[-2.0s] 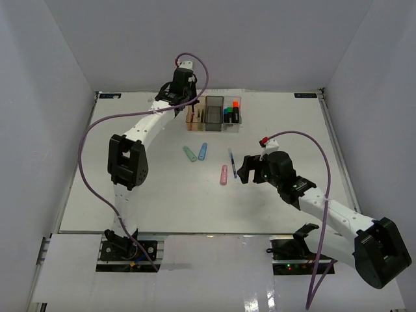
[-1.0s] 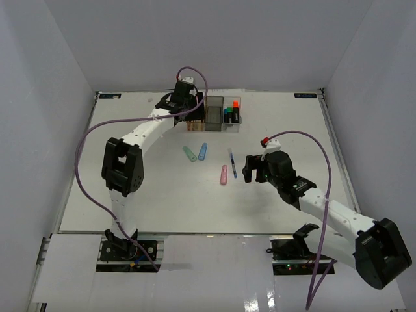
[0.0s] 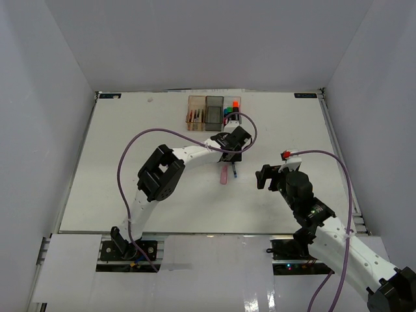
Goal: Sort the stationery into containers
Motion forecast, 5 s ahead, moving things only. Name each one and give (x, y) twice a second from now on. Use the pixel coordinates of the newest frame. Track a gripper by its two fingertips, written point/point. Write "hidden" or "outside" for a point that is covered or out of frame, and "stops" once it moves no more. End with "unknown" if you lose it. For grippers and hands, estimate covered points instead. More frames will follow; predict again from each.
blue pen: (233, 163) (232, 162) (226, 143) (205, 124) (193, 115) stops
pink correction tape: (224, 175) (223, 174) (223, 174) (223, 174) (223, 174) (223, 174) (223, 174) (223, 174) hidden hidden (214, 116)
robot's left gripper: (226, 157)/(236, 158) (232, 158)/(234, 158) (228, 140)/(230, 140) (189, 93)/(191, 93) (192, 100)/(196, 100) (185, 108)/(198, 108) (143, 113)/(165, 110) (140, 141)/(162, 139) stops
robot's right gripper: (257, 172)/(276, 169) (258, 171)/(278, 169) (258, 170)/(278, 168) (257, 172)/(276, 170) (256, 175)/(275, 172) (252, 174)/(270, 171) (219, 169)/(237, 164) (215, 176)/(229, 173) (217, 166)/(222, 164) (215, 109)/(220, 109) (210, 111)/(220, 110)

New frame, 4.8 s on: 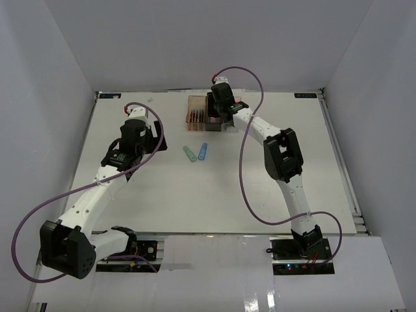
blue correction tape: (203, 151) (203, 151) (203, 151) hidden hidden hidden hidden (218, 120) stops
robot's right gripper: (211, 111)/(218, 110) (215, 117)/(228, 114) (215, 125)/(232, 120) (198, 153)/(212, 149) (199, 150)/(206, 148) (206, 145)/(211, 144) (213, 106)/(218, 105) (208, 108)/(218, 106) (194, 131)/(206, 125) (184, 159)/(195, 152) (187, 158)/(191, 155)

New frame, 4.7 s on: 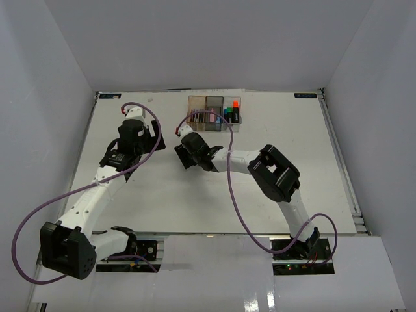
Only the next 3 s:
robot's left gripper: (140, 141)/(161, 138) (140, 141)/(161, 137) (139, 141)/(161, 137) (139, 141)/(160, 137) (136, 138)/(158, 134) (128, 142)/(151, 139) (127, 162)/(149, 159)
robot's right gripper: (184, 160)/(195, 153) (190, 156)/(194, 153) (213, 113)/(218, 112) (209, 113)/(222, 110) (240, 100)/(263, 96) (293, 139)/(320, 138) (290, 158)/(315, 156)

